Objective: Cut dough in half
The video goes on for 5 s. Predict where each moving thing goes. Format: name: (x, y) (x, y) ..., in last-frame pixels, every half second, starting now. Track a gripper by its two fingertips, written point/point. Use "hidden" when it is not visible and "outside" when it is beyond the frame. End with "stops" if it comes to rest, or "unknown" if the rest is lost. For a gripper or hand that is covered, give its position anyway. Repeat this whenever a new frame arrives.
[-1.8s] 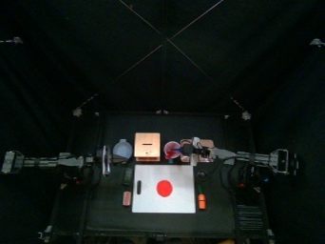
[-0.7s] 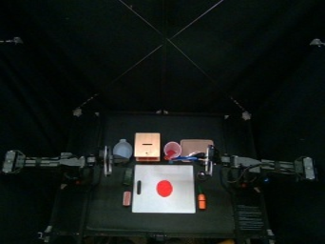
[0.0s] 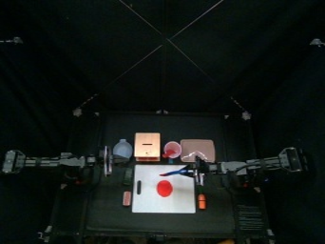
red and blue toy knife: (173, 173) (164, 179) (161, 181) (158, 183) (156, 185) (157, 185) (158, 186) (160, 186) (163, 186) (166, 186) (172, 186)
robot's right gripper: (183, 174)/(183, 170) (170, 181)/(170, 177) (164, 185)/(164, 181) (164, 186)/(164, 182) (163, 187)/(163, 183) (165, 188)/(165, 184) (167, 188)/(167, 184) (169, 188)/(169, 184) (172, 188)/(171, 184) (177, 188)/(176, 184) (182, 188)/(182, 185)

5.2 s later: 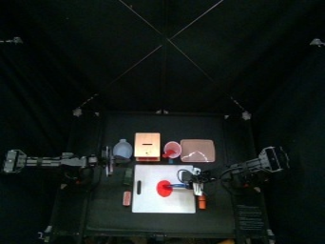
red and blue toy knife: (175, 186) (178, 186) (177, 187) (174, 187) (172, 187) (170, 187) (169, 187) stops
robot's left gripper: (129, 161)/(129, 161) (129, 161)/(129, 161) (130, 163)/(130, 163) (145, 170)/(145, 174) (158, 175)/(156, 185) (166, 176)/(165, 188) (171, 181)/(170, 193) (171, 182)/(170, 193) (171, 184)/(170, 194) stops
robot's right gripper: (185, 189)/(185, 185) (189, 190)/(189, 186) (187, 189)/(187, 185) (185, 189)/(185, 185) (183, 189)/(182, 185) (181, 189)/(181, 185) (181, 188)/(180, 184) stops

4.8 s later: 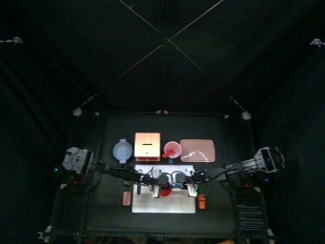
red and blue toy knife: (168, 187) (165, 187) (162, 187) (161, 187) (159, 186) (159, 185) (160, 185) stops
robot's left gripper: (172, 185)/(171, 193) (168, 185)/(167, 192) (165, 184)/(163, 191) stops
robot's right gripper: (180, 188)/(180, 184) (175, 187)/(175, 185) (172, 186)/(172, 184) stops

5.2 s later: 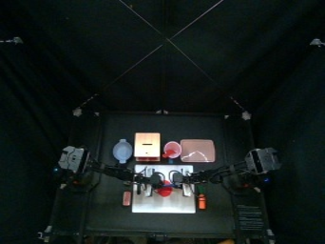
red and blue toy knife: (163, 186) (165, 186) (166, 186) (169, 185) (172, 185) (174, 185) (177, 185) (179, 185) (181, 185) (183, 185) (186, 185)
robot's left gripper: (165, 183)/(164, 190) (166, 183)/(165, 190) (167, 183)/(167, 190) (170, 183)/(169, 190) (172, 184)/(172, 191) (175, 184)/(174, 191) (177, 184)/(176, 191) (179, 184)/(178, 191) (181, 184)/(180, 191) (183, 184)/(182, 191) (184, 184)/(184, 191)
robot's right gripper: (172, 186)/(172, 184) (174, 187)/(173, 184) (176, 187)/(176, 184) (178, 187)/(178, 185) (181, 187)/(180, 185) (183, 187)/(183, 185) (185, 187)/(185, 185) (188, 187)/(188, 185) (191, 187)/(190, 185) (193, 187)/(193, 185) (195, 187)/(195, 185)

